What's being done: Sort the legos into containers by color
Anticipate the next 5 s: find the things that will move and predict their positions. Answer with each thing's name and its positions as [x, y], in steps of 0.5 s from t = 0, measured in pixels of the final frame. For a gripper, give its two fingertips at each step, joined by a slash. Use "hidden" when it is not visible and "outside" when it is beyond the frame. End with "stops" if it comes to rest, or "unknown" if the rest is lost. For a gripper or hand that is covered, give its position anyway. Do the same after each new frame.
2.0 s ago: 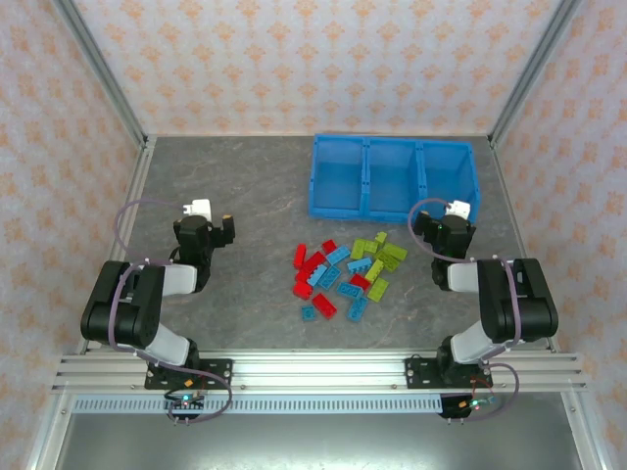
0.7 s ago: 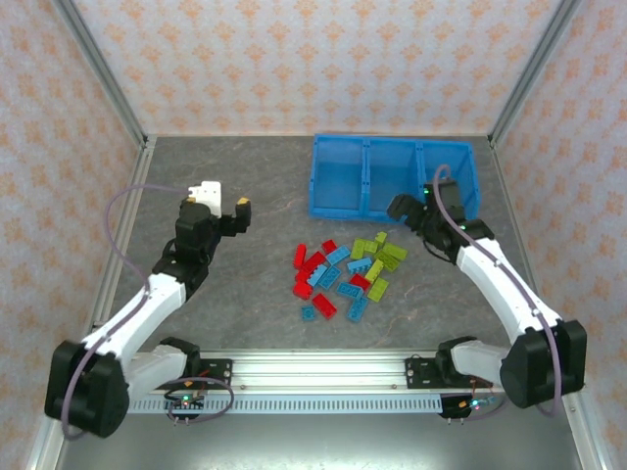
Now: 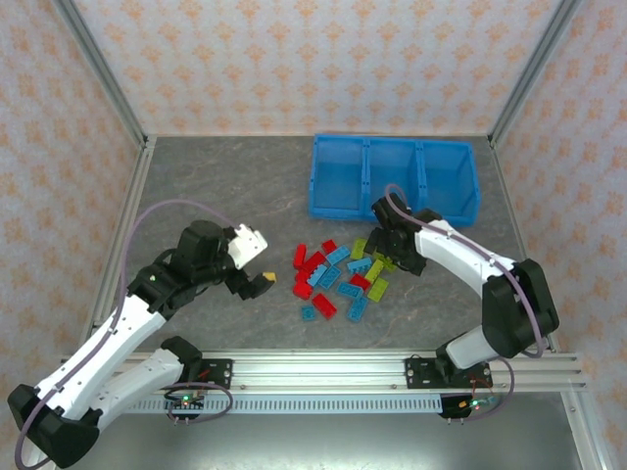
long green brick: [385, 260] [384, 260] [384, 261] hidden [434, 189] hidden [431, 191] [431, 191] [431, 191] [431, 191] hidden
robot's left gripper: [250, 240]/[272, 273] [247, 241]/[269, 274] [248, 241]/[270, 274] [248, 241]/[270, 274] [246, 240]/[268, 273] [244, 238]/[267, 271] [249, 241]/[270, 273] [248, 240]/[270, 272] [248, 240]/[270, 272] [248, 240]/[270, 272] [238, 234]/[264, 264]
robot's right gripper: [376, 250]/[409, 265] [375, 250]/[403, 269] [383, 256]/[401, 270] [419, 223]/[435, 242] [440, 174]/[453, 194] [440, 165]/[460, 192] [363, 242]/[394, 245] [350, 272]/[382, 259] [348, 270]/[368, 262] [372, 210]/[393, 210] [385, 176]/[407, 182]

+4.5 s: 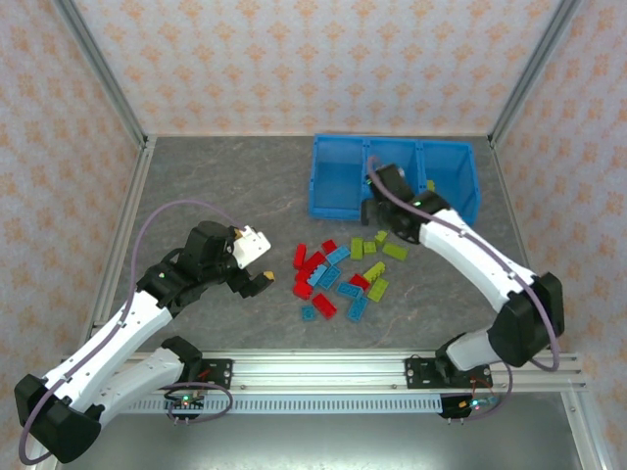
long red brick: [300, 256] [300, 256] [300, 256] [300, 256] [301, 253] [308, 245] hidden [332, 190] stops
robot's left gripper: [248, 240]/[270, 272] [239, 234]/[265, 264] [234, 222]/[266, 236] [272, 242]/[294, 238] [295, 248]/[306, 246] [316, 214]/[324, 213] [341, 169]/[348, 169] [337, 156]/[354, 159] [268, 201]/[291, 218] [258, 228]/[284, 258] [251, 226]/[279, 257]
robot's right gripper: [370, 213]/[392, 212] [386, 175]/[407, 181] [388, 167]/[418, 179] [368, 225]/[402, 236] [368, 235]/[402, 246] [371, 234]/[405, 245] [385, 227]/[420, 240] [393, 227]/[428, 243] [384, 242]/[417, 255] [382, 244]/[411, 256] [390, 252]/[410, 262]

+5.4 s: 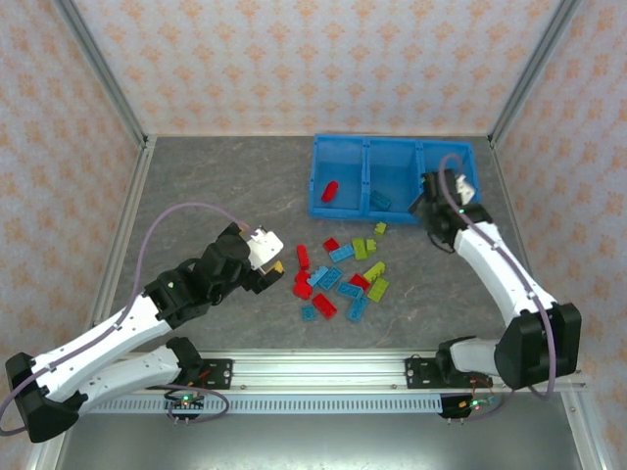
long red brick: [303, 257] [303, 257] [303, 257] [303, 257] hidden hidden hidden [338, 202] stops
robot's left gripper: [249, 229]/[276, 260] [247, 227]/[275, 258] [239, 222]/[271, 245] [285, 226]/[306, 226] [294, 255]/[310, 252] [312, 227]/[318, 225] [336, 168]/[342, 168] [324, 171]/[338, 172] [269, 208]/[287, 218] [250, 228]/[279, 257] [258, 233]/[284, 266]
robot's right gripper: [422, 208]/[440, 222] [442, 170]/[459, 188] [438, 178]/[462, 204] [371, 220]/[403, 234] [366, 227]/[399, 241] [365, 225]/[397, 241] [367, 220]/[398, 236] [371, 218]/[404, 235] [371, 226]/[401, 243] [369, 225]/[389, 236] [384, 239]/[393, 244]

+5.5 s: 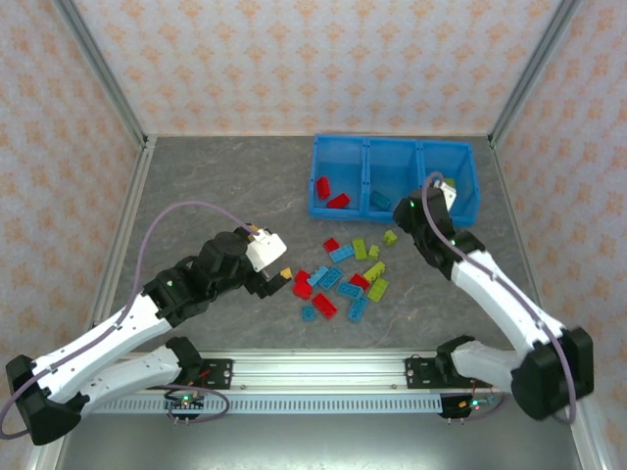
small green brick: [390, 237] [390, 237] [390, 236] [406, 226] [431, 211] hidden hidden hidden hidden hidden hidden
small red brick: [331, 245] [331, 245] [331, 245] [331, 245] [331, 245] [331, 245] [331, 245] hidden hidden hidden [340, 186]
robot's left gripper: [262, 234]/[287, 268] [261, 234]/[286, 267] [260, 234]/[285, 267] [261, 235]/[285, 267] [255, 231]/[281, 263] [268, 226]/[297, 243] [306, 233]/[334, 229] [320, 245]/[337, 241] [320, 244]/[329, 241] [339, 161]/[349, 160] [328, 166]/[345, 167]
robot's right gripper: [404, 208]/[422, 216] [381, 233]/[403, 235] [385, 238]/[392, 238] [440, 190]/[446, 193] [445, 183]/[457, 192] [388, 191]/[404, 200] [376, 217]/[394, 226] [379, 221]/[399, 230] [372, 224]/[391, 234] [378, 218]/[398, 229] [382, 221]/[403, 232]

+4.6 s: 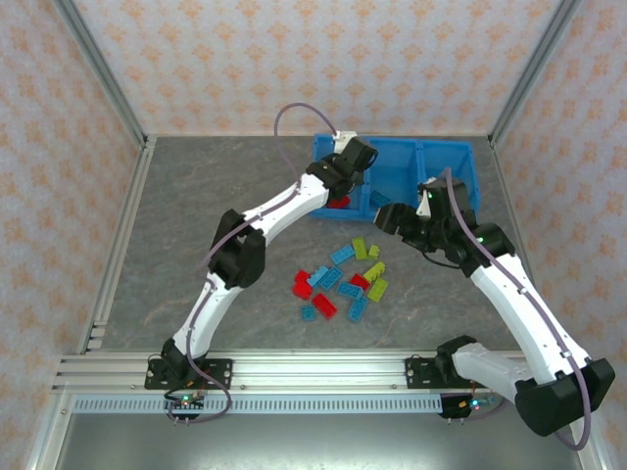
long blue brick: [342, 255] [342, 255] [342, 255] [343, 255] [344, 256] hidden [390, 192] hidden hidden hidden hidden
robot's left gripper: [338, 163]/[347, 164] [320, 166]/[338, 167] [249, 194]/[281, 219] [256, 237]/[277, 273] [262, 239]/[280, 277] [262, 239]/[280, 277] [260, 239]/[278, 277] [255, 224]/[283, 254] [277, 265]/[308, 274] [292, 286]/[310, 291] [301, 285]/[312, 288]
robot's right gripper: [380, 218]/[400, 229] [381, 222]/[402, 233] [343, 253]/[365, 264] [335, 246]/[353, 260] [342, 252]/[348, 258] [387, 173]/[396, 177] [384, 178]/[401, 184] [374, 179]/[398, 188] [348, 217]/[379, 224] stops

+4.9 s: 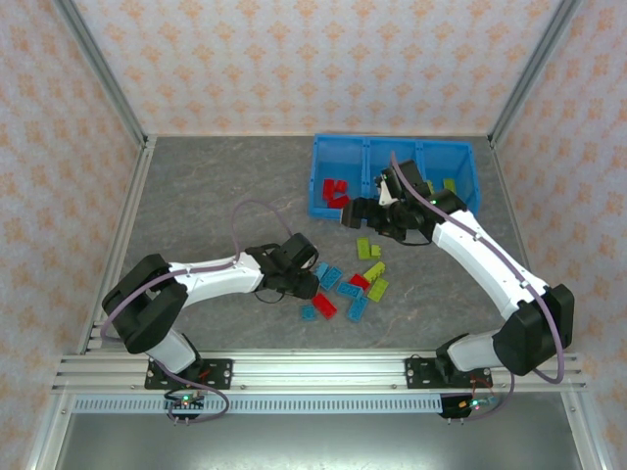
long green brick: [363, 248] [363, 248] [363, 248] [363, 248] [363, 248] [362, 248] [359, 249] [403, 216] [436, 200] [443, 211] hidden
robot's left gripper: [301, 285]/[312, 288] [302, 273]/[313, 277] [331, 175]/[341, 177] [325, 158]/[344, 163] [245, 194]/[269, 215] [260, 250]/[275, 288] [263, 247]/[278, 286] [262, 248]/[278, 286] [263, 247]/[278, 286] [263, 247]/[278, 286] [270, 251]/[283, 290]
robot's right gripper: [347, 220]/[377, 227] [348, 220]/[378, 228] [358, 215]/[390, 224] [366, 221]/[398, 230] [350, 242]/[382, 243] [352, 245]/[374, 242] [352, 249]/[363, 247] [379, 207]/[388, 208] [446, 180]/[455, 186] [439, 175]/[457, 191] [368, 247]/[394, 255]

